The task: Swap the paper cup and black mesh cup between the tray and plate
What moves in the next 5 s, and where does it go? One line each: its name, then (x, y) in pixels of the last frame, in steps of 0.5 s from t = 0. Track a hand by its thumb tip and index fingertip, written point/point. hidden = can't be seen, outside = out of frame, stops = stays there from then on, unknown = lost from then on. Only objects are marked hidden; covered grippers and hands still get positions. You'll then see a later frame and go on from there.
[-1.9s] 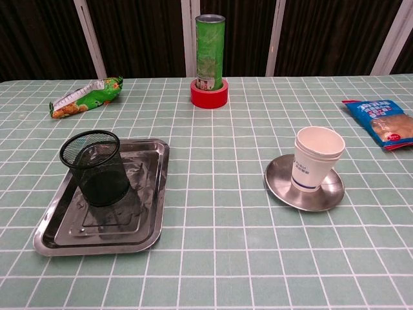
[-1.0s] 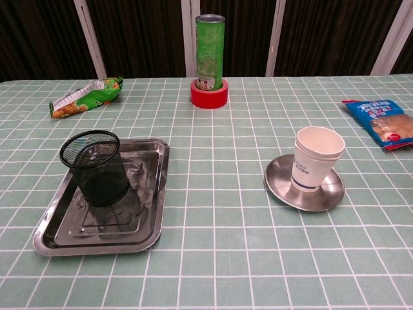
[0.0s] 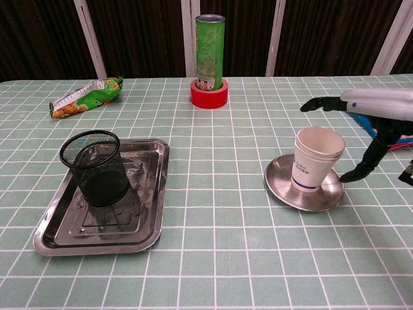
white paper cup: (316, 159) (316, 159) (314, 160) (301, 152) (245, 124) (222, 140) stops
left robot hand: outside outside outside outside outside outside outside outside (43, 160)/(91, 87) (95, 186)/(135, 121) (96, 178)/(125, 136)
right robot hand: (340, 180)/(301, 110) (321, 180)/(285, 115) (316, 171)/(290, 126) (301, 160)/(283, 124) (240, 129)/(229, 94) (223, 141)/(210, 104) (238, 142)/(214, 74) outside outside outside outside

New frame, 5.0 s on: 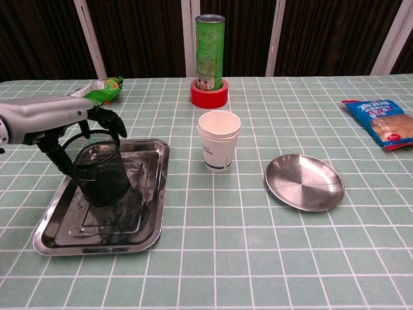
white paper cup: (219, 141) (219, 141) (219, 141) (219, 141) (219, 141) (219, 141) (219, 141) (219, 141) (206, 124) (146, 126) (101, 151)
black mesh cup: (96, 168) (108, 152) (176, 164) (215, 185) (227, 191) stops
left robot hand: (96, 178)/(125, 136) (103, 162)/(132, 123) (170, 174)/(205, 132) (209, 193)/(243, 145) (228, 194)/(266, 138) (232, 123)/(257, 67) (235, 145)/(252, 99) (232, 148)/(244, 120) (220, 130)/(229, 110) (158, 131)/(171, 113) (107, 164)/(130, 137)

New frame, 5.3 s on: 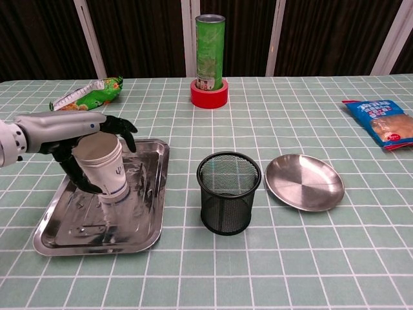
black mesh cup: (228, 193) (228, 193) (228, 193) (228, 193) (227, 193) (226, 191) (225, 193) (257, 151) (313, 140) (316, 155) (311, 162)
left robot hand: (103, 192)/(134, 151) (68, 140)/(101, 77) outside outside outside outside outside outside outside outside outside
right robot hand: outside outside (382, 197)/(323, 105) (316, 197)/(264, 112) (256, 198)/(211, 120) (242, 202)/(202, 135) (240, 205)/(206, 153) (271, 164)/(241, 114) (328, 151)/(298, 103) (335, 161)/(302, 108) (348, 161)/(313, 95)

